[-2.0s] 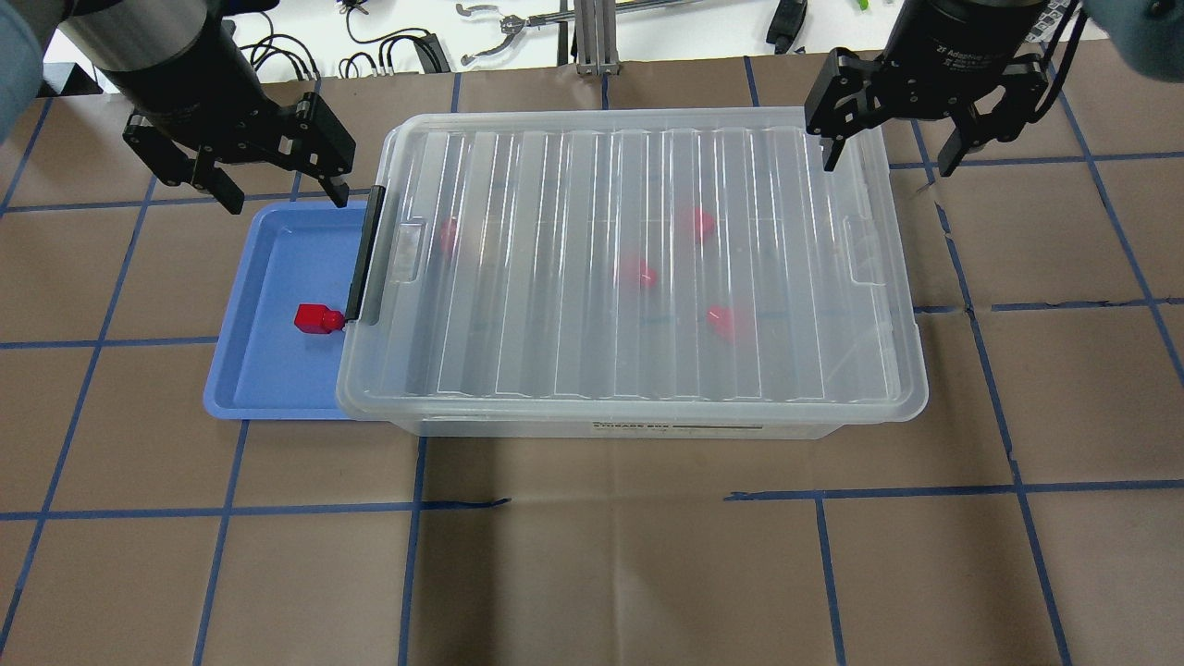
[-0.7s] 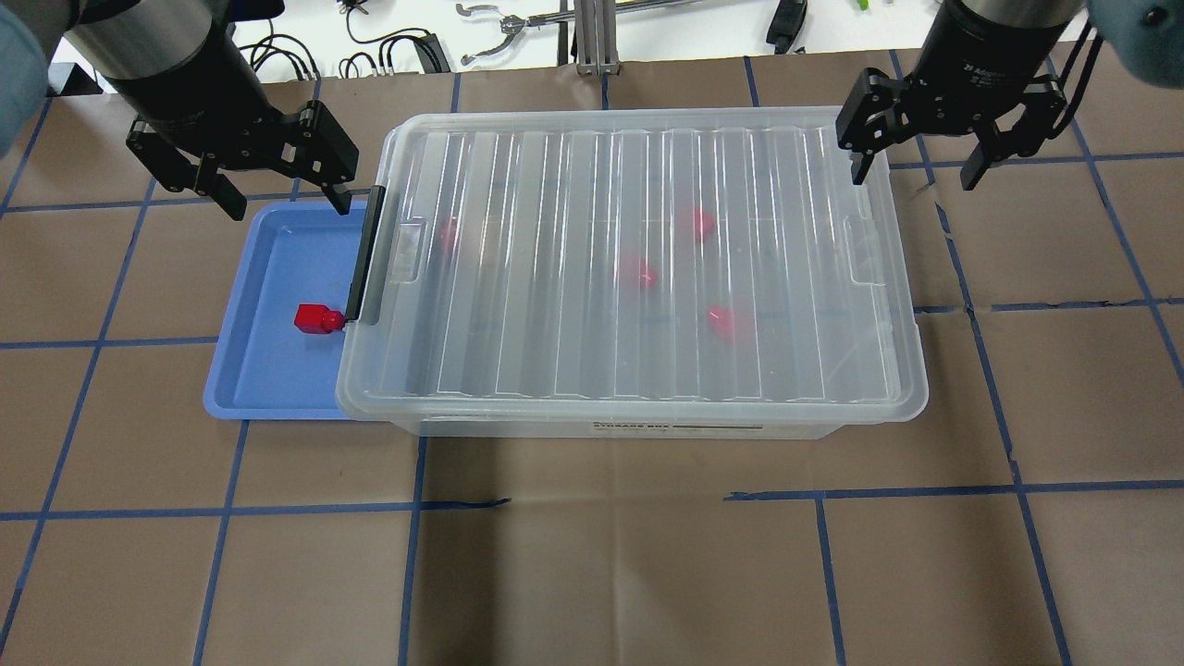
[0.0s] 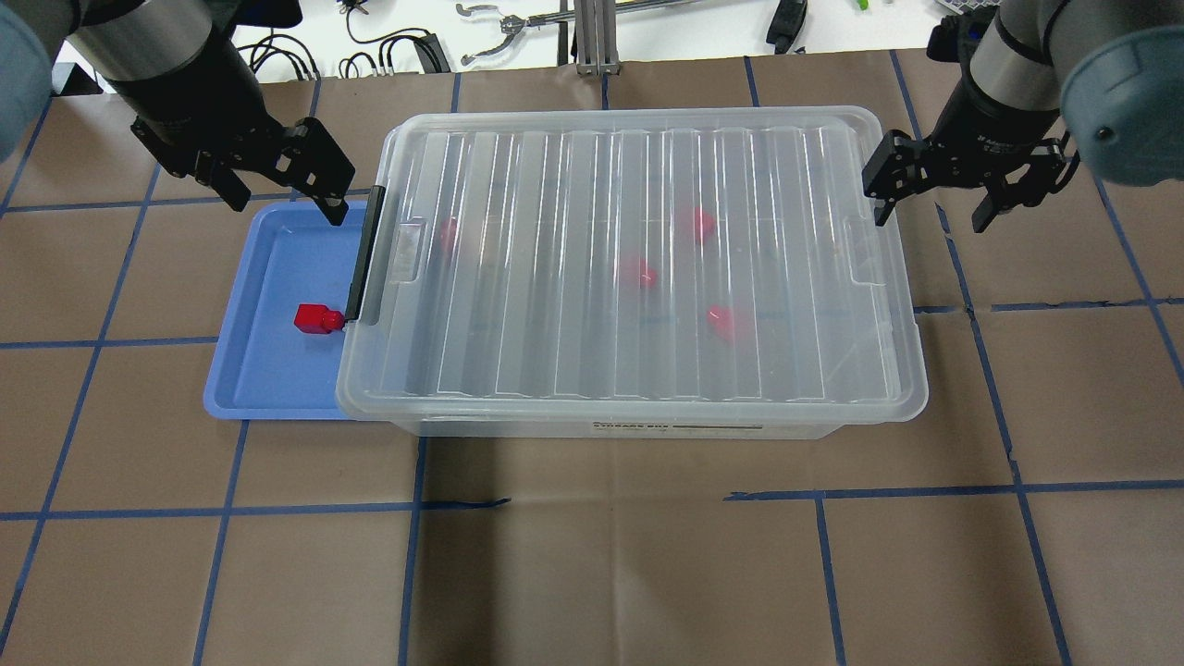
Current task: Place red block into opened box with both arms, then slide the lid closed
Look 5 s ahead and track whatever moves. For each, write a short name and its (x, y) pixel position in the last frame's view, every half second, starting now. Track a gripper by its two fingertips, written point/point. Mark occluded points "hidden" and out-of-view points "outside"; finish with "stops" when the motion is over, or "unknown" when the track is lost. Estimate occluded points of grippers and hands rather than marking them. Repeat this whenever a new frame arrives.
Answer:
clear ribbed plastic lid: (635, 265) (635, 265) (635, 265) (642, 263) (671, 263) (701, 263) (734, 263) (778, 263) (818, 264) (846, 266) (861, 268)
robot's left gripper: (250, 202)/(336, 219) (267, 203)/(332, 247) (293, 220)/(343, 278) (298, 223)/(339, 287) (274, 224)/(301, 291) (282, 236)/(299, 300) (258, 231)/(268, 293) (276, 246)/(278, 303) (297, 258)/(292, 313) (310, 271)/(303, 323) (321, 281)/(306, 332)
robot's right gripper: (882, 225)/(971, 232) (887, 265)/(973, 273) (884, 282)/(969, 290) (897, 282)/(980, 285) (925, 280)/(1008, 279) (960, 280)/(1043, 279) (993, 282)/(1076, 280) (1034, 282)/(1117, 279) (1073, 283)/(1159, 279) (1105, 288)/outside (1123, 291)/outside

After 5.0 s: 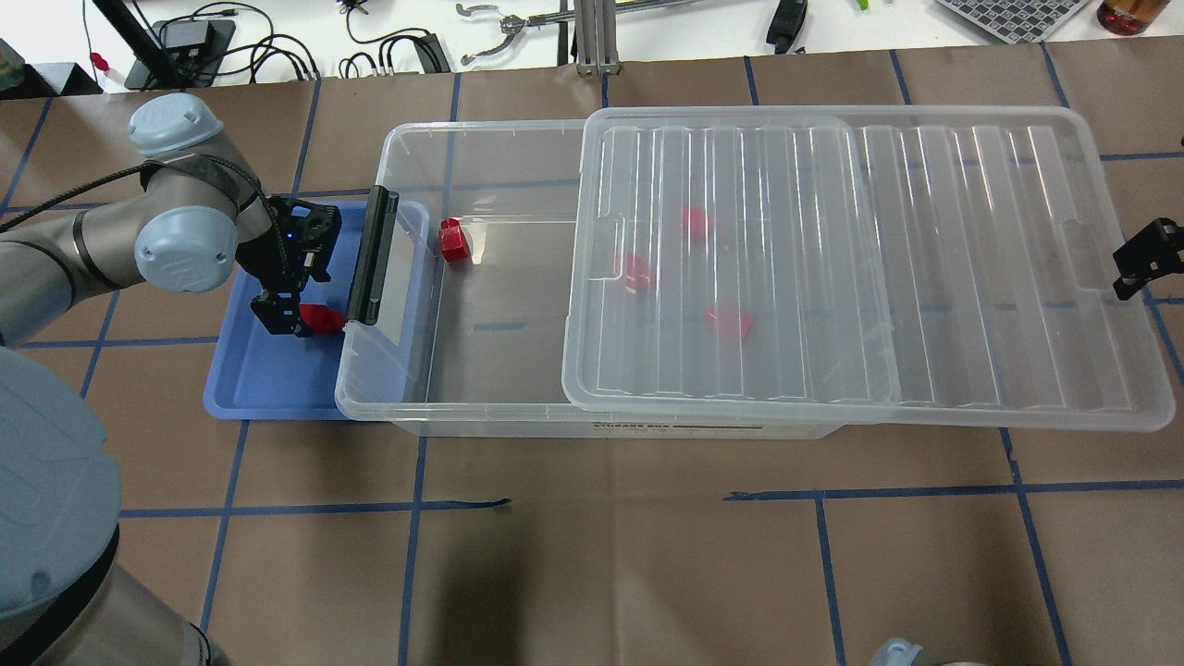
red block: (318, 318) (319, 314) (320, 310) (306, 287) (284, 254) (361, 249) (442, 244) (481, 283) (493, 306) stops
robot's left gripper: (321, 282)/(305, 333) (314, 301)/(303, 334) (310, 302)/(304, 321) (286, 275)/(279, 296) (276, 249)/(270, 272) (370, 235)/(369, 259) (435, 252)/(435, 275) (464, 279)/(464, 299) (478, 304)/(478, 324) (475, 291)/(476, 320) (444, 245)/(445, 304)
robot's right gripper: (1124, 291)/outside (1139, 269)/outside (1095, 197)/outside (959, 158)/(1064, 156) (849, 173)/(955, 172) (837, 189)/(944, 189) stops

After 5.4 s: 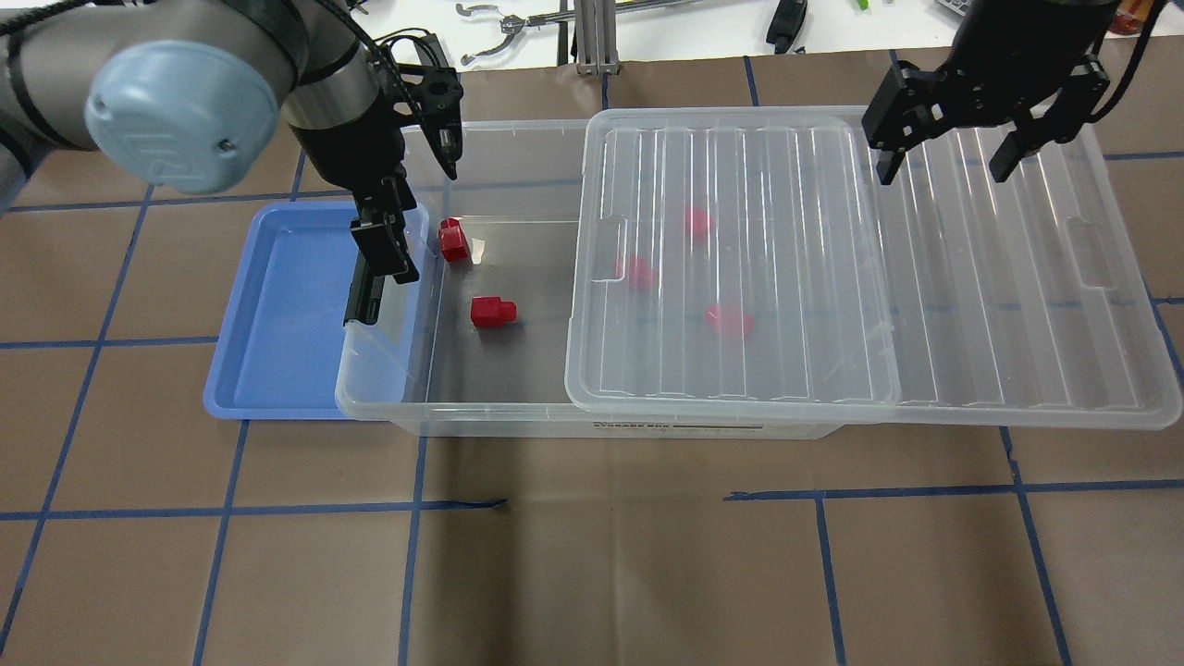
clear ribbed plastic lid: (868, 266) (868, 266) (868, 266) (868, 266) (868, 266) (868, 266) (868, 266) (843, 264) (817, 262) (790, 261) (766, 261)
robot's left gripper: (408, 214)/(410, 279) (356, 188)/(378, 252) (308, 165)/(377, 205) (289, 196)/(383, 196) (275, 227)/(373, 216) (261, 229)/(361, 220) (259, 232)/(360, 224) (259, 230)/(360, 222) (259, 229)/(360, 221) (259, 227)/(359, 219) (260, 218)/(360, 210)
robot's right gripper: (884, 178)/(989, 176) (1026, 171)/(1130, 174) (1147, 195)/outside outside outside (1175, 295)/outside (1147, 297)/outside (1121, 295)/outside (1098, 288)/outside (1071, 285)/(1157, 288) (1048, 285)/(1131, 287)

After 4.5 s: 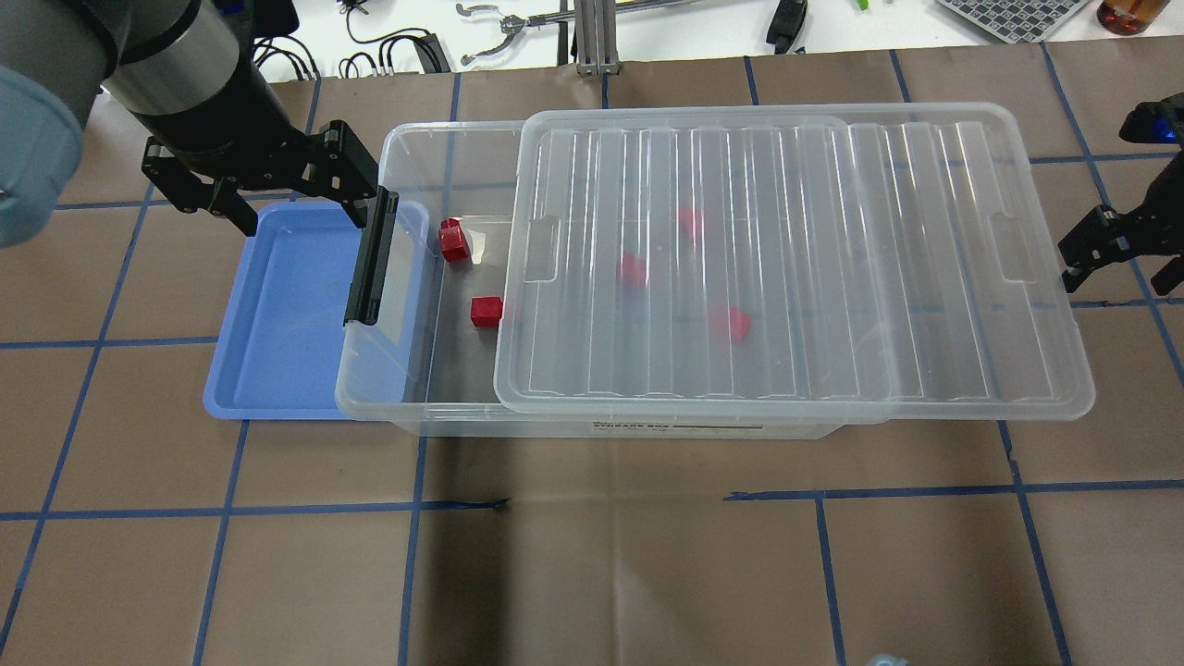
clear ribbed plastic lid: (788, 261) (764, 261) (735, 263) (718, 264) (700, 265) (679, 265) (657, 265) (638, 265) (629, 265) stops
robot's right gripper: (1070, 285)/(1155, 288) (1046, 285)/(1129, 287) (1017, 291)/(1098, 293) (996, 294)/(1077, 295) (980, 297)/(1060, 301) (950, 298)/(1030, 303) (932, 301)/(1010, 307) (922, 301)/(999, 308) (910, 296)/(987, 300) (940, 240)/(1025, 241) (890, 191)/(985, 195)

